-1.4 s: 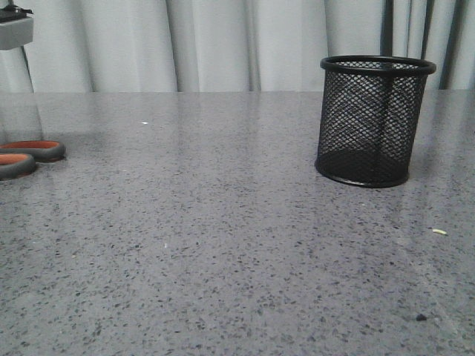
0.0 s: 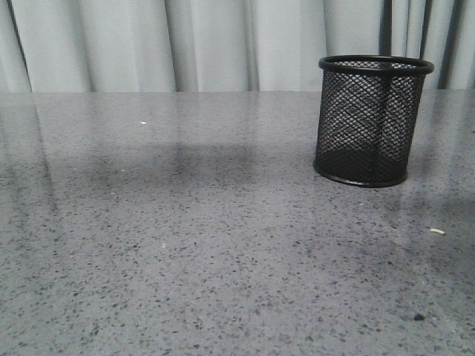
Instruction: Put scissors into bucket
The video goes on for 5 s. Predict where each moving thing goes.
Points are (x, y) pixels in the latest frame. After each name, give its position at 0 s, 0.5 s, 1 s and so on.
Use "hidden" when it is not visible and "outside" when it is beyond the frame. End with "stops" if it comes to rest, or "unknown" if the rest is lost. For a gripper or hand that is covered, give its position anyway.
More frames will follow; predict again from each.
orange and grey scissors: hidden hidden hidden hidden hidden (404, 26) (384, 52) (382, 58) (381, 62) stops

